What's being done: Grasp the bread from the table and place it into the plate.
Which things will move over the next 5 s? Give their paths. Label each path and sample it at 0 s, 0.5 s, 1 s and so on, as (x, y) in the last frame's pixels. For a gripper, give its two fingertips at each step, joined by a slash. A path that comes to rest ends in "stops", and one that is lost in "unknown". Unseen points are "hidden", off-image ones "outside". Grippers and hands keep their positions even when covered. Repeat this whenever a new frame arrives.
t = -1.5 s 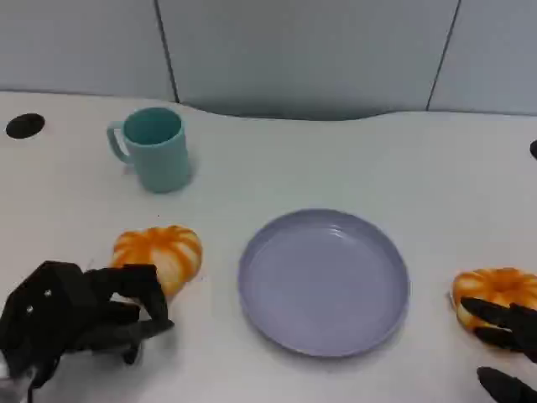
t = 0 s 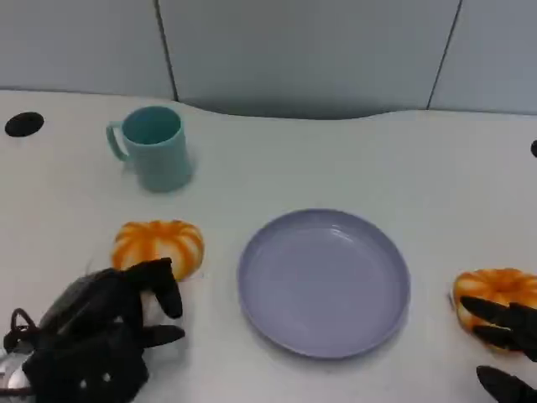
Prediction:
orange striped bread: (158, 254) (161, 250) (163, 249) (160, 249) (162, 248) (164, 246) (168, 246) (169, 243) (171, 241) (203, 232) (287, 229)
left gripper: (184, 333)/(176, 317) (158, 326)/(193, 265) (149, 325)/(196, 242) (147, 303)/(191, 221) (150, 282)/(187, 219) (155, 273)/(184, 222) (158, 271)/(183, 225) (160, 272)/(183, 225) (161, 273)/(183, 226) (189, 269)/(210, 215) (259, 270)/(289, 211)
right gripper: (477, 369)/(460, 300) (475, 367)/(458, 298) (473, 365)/(456, 296) (471, 365)/(455, 293) (470, 365)/(454, 294) (472, 365)/(455, 293) (474, 364)/(458, 292) (475, 363)/(459, 290) (475, 361)/(459, 289) (475, 357)/(460, 286) (473, 357)/(458, 288)

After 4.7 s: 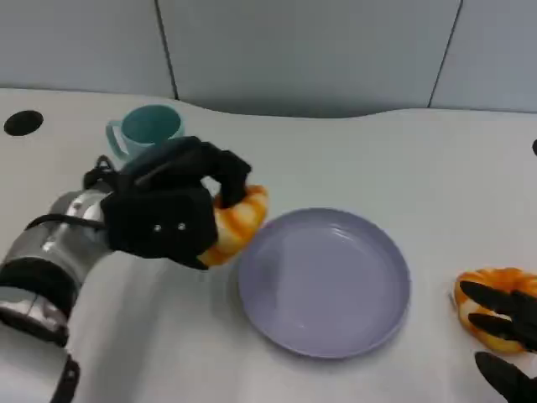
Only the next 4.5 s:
orange striped bread: (225, 226) (328, 232) (341, 244) (330, 301) (331, 302) stops
left gripper: (206, 267)/(227, 207) (294, 272)/(331, 213) (308, 275)/(346, 235) (290, 275)/(362, 228) (244, 264)/(314, 200) (198, 254)/(265, 173) (146, 288)/(190, 216) (144, 344)/(150, 319) (156, 359)/(149, 355) (169, 357)/(161, 353)
right gripper: (475, 355)/(460, 285) (472, 359)/(457, 290) (469, 361)/(452, 290) (466, 363)/(450, 291) (468, 363)/(452, 291) (471, 363)/(454, 291) (471, 365)/(454, 293) (471, 366)/(454, 294) (476, 364)/(460, 295) (485, 361)/(470, 295)

